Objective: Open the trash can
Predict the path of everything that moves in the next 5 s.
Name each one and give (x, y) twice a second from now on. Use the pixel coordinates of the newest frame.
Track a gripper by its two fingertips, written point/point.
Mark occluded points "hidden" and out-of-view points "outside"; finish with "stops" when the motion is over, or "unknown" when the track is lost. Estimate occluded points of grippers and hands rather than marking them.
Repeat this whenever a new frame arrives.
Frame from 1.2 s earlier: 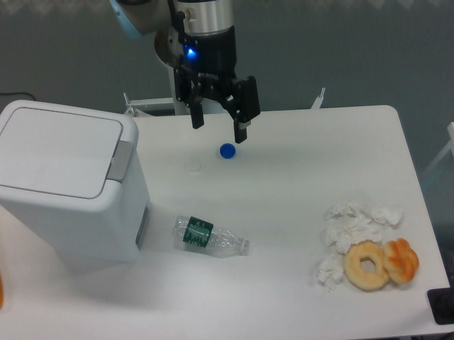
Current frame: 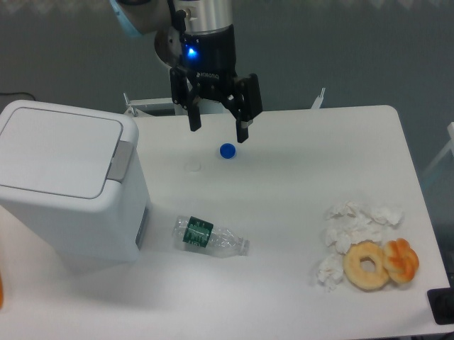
gripper: (241, 141)/(197, 130) (232, 142)/(182, 135) (207, 151)/(153, 144) (185, 162)/(133, 156) (181, 165)/(129, 158) (180, 167)/(127, 160) (180, 169)/(128, 162) (181, 171)/(129, 164) (178, 173)/(127, 165) stops

